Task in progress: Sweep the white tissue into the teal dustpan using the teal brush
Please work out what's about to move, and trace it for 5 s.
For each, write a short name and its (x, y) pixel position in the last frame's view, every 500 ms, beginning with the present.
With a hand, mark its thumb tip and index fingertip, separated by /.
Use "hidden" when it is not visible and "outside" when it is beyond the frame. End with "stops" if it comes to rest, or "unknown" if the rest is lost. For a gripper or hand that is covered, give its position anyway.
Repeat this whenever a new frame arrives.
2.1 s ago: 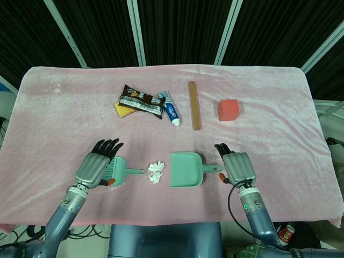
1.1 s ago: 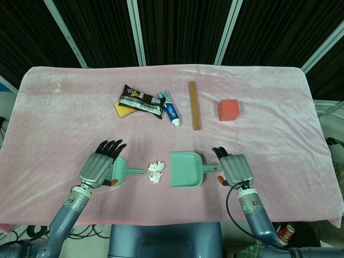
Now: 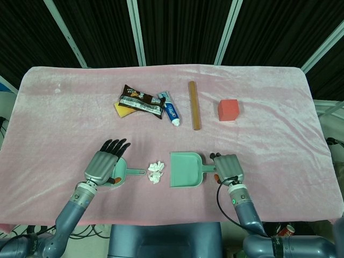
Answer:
teal brush: (117, 171) (117, 171) (117, 171) (117, 171) (117, 171) (117, 171) (117, 171) (121, 169) (136, 170) (153, 174) (172, 169)
teal dustpan: (190, 170) (190, 170) (190, 168) (193, 168) (194, 169) (195, 169) (196, 169) (196, 169) (196, 169) (199, 169) (197, 172)
left robot hand: (120, 178)/(131, 143) (120, 177)/(130, 142) (120, 176)/(129, 141) (125, 175)/(133, 152) (129, 177)/(134, 162) (132, 176)/(135, 165) (132, 176)/(134, 168) (137, 173)/(138, 166) (149, 174)/(151, 165) (165, 177)/(166, 168) (185, 171)/(185, 163)
right robot hand: (215, 175)/(211, 156) (211, 176)/(208, 162) (210, 174)/(208, 163) (212, 174)/(211, 164) (214, 174)/(212, 165) (215, 175)/(213, 165) (216, 175)/(214, 166) (215, 175)/(213, 166) (217, 174)/(214, 165) (219, 174)/(215, 164) (217, 178)/(214, 167)

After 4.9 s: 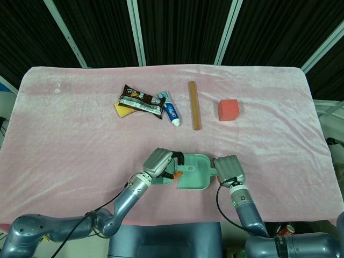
teal brush: (169, 170) (183, 167) (177, 162) (160, 162) (174, 166) (196, 169) (188, 164) (166, 152) (135, 148) (129, 149) (125, 150)
teal dustpan: (198, 171) (195, 176) (193, 175) (190, 172) (190, 173) (192, 174) (192, 172) (193, 169) (190, 171) stops
crumpled white tissue: hidden hidden hidden (170, 164) hidden hidden hidden (192, 159) (188, 162) stops
crumpled white tissue: hidden hidden (172, 174) (170, 173) hidden hidden hidden (195, 174) (191, 177) stops
left robot hand: (182, 172)/(183, 164) (194, 168)/(193, 160) (188, 163)/(187, 155) (171, 162)/(170, 155) (185, 166)/(184, 158) (206, 170)/(206, 162) (199, 165)/(198, 157) (175, 154)/(174, 147) (146, 150)/(145, 143) (141, 152)/(140, 144) (137, 154)/(137, 146)
right robot hand: (218, 177)/(214, 167) (215, 180)/(212, 170) (213, 180)/(210, 170) (210, 177)/(206, 166) (209, 177)/(206, 167) (212, 178)/(209, 168) (212, 176)/(209, 166) (214, 175)/(212, 166) (210, 178)/(209, 168) (210, 178)/(208, 166) (214, 181)/(210, 160)

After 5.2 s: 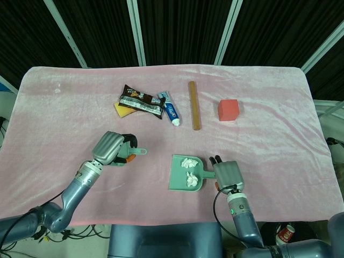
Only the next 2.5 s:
teal brush: (124, 151) (107, 162) (101, 171) (100, 176) stops
left robot hand: (135, 155)/(135, 147) (120, 166)/(121, 159) (115, 170)/(119, 154) (107, 170)/(113, 144) (77, 172)/(78, 137) (49, 178)/(41, 140)
right robot hand: (216, 183)/(210, 157) (220, 181)/(215, 156) (222, 181)/(216, 155) (231, 179)/(225, 150) (260, 178)/(261, 141) (286, 181)/(293, 142)

